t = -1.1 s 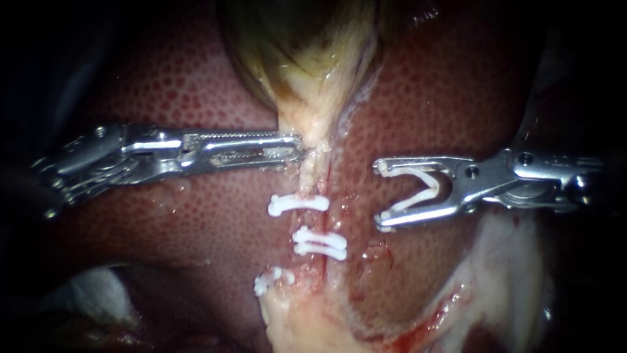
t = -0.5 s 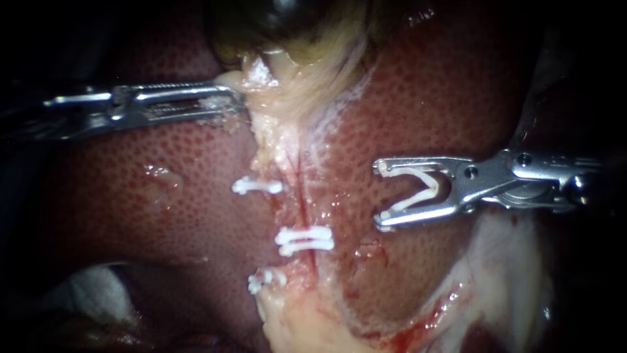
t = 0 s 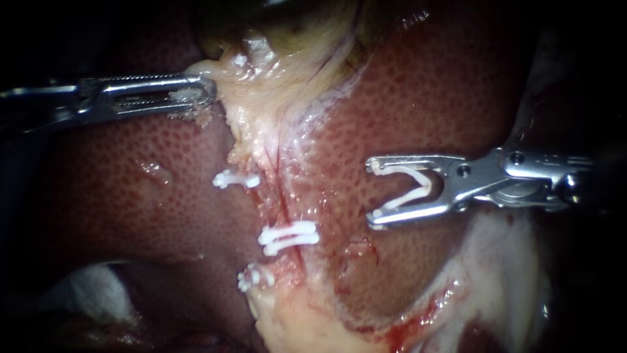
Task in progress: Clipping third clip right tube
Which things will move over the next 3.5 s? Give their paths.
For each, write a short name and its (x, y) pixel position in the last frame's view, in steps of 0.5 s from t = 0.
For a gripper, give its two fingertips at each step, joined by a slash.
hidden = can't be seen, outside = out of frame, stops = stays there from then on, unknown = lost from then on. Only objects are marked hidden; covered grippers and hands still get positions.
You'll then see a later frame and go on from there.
white surgical clip: (401, 187) (330, 188) (301, 209) (295, 214) (295, 210) (296, 201) (297, 191) (300, 186)
left gripper: (213, 79)/(215, 95) (216, 83)/(218, 99) (220, 85)/(222, 101) stops
right gripper: (367, 162)/(369, 222) (301, 164)/(298, 219) (275, 186)/(269, 240) (267, 195)/(265, 245) (266, 191)/(264, 237) (267, 184)/(265, 225) (268, 185)/(263, 202) (271, 181)/(266, 195)

